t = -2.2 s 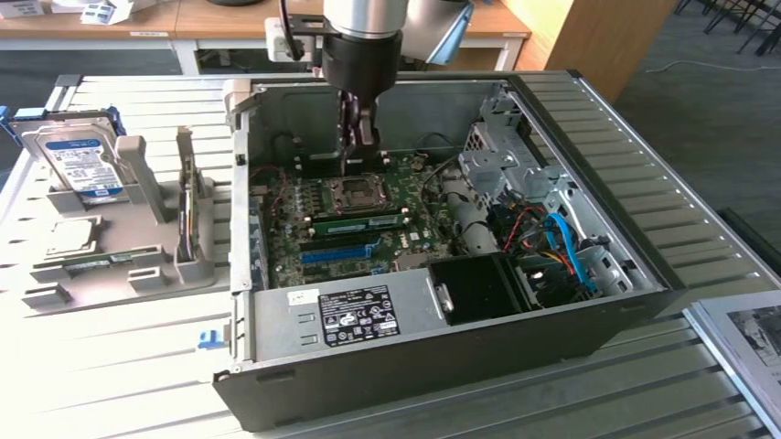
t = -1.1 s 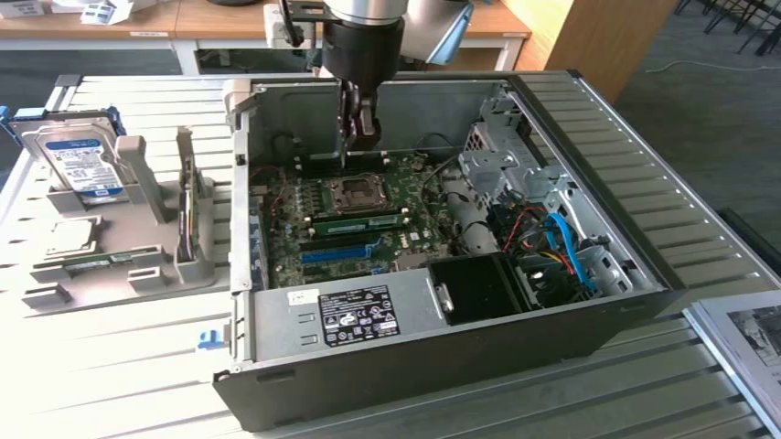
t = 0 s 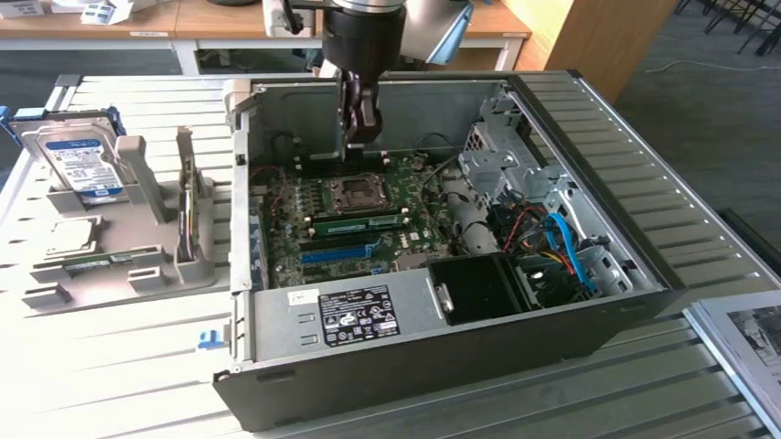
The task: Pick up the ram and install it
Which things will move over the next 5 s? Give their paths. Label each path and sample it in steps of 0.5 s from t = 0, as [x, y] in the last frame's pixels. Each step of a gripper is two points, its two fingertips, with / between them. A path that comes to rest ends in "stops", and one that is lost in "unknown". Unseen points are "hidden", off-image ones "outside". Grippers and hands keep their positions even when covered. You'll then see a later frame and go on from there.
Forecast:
black robot gripper: [354, 159]/[354, 155] [354, 157]/[354, 153] [354, 156]/[354, 152] [355, 155]/[355, 151] [360, 155]/[360, 151] [364, 155]/[364, 151] [369, 155]/[369, 151] stops

